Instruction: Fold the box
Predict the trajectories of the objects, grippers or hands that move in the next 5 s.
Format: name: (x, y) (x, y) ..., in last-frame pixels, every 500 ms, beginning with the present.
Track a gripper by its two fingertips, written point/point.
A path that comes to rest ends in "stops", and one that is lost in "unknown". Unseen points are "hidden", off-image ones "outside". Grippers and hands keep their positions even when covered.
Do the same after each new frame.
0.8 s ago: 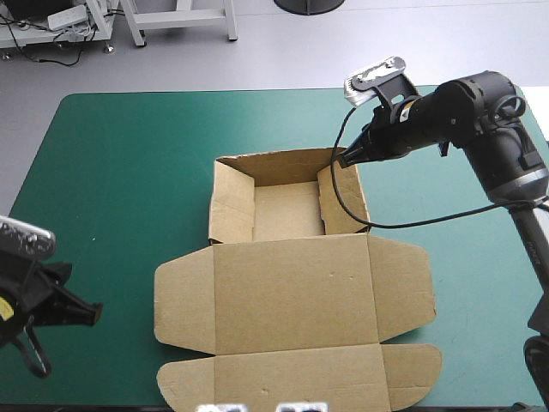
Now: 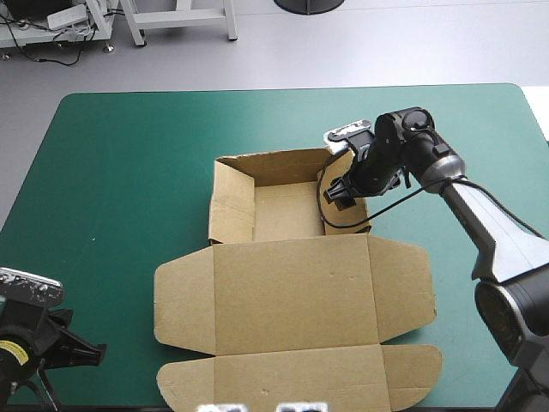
open brown cardboard box: (297, 282) (297, 281) (334, 287) (439, 237) (455, 242) (463, 245) stops
left gripper: (70, 315)/(103, 354) (74, 315)/(106, 354) (75, 315)/(107, 354) (79, 320)/(110, 357) (81, 320)/(111, 357) (83, 320)/(113, 357) (85, 315)/(114, 353) (88, 311)/(116, 350) (93, 307)/(120, 347) (101, 300)/(125, 342) (92, 302)/(122, 333)
right gripper: (338, 206)/(353, 203) (345, 207)/(356, 204) (353, 200)/(363, 197) (483, 156)/(494, 153) (504, 169)/(515, 167) (503, 174)/(519, 171) (494, 130)/(509, 127) (427, 129)/(439, 91) (418, 211)/(435, 178) (436, 316)/(464, 288) (439, 328)/(469, 301)

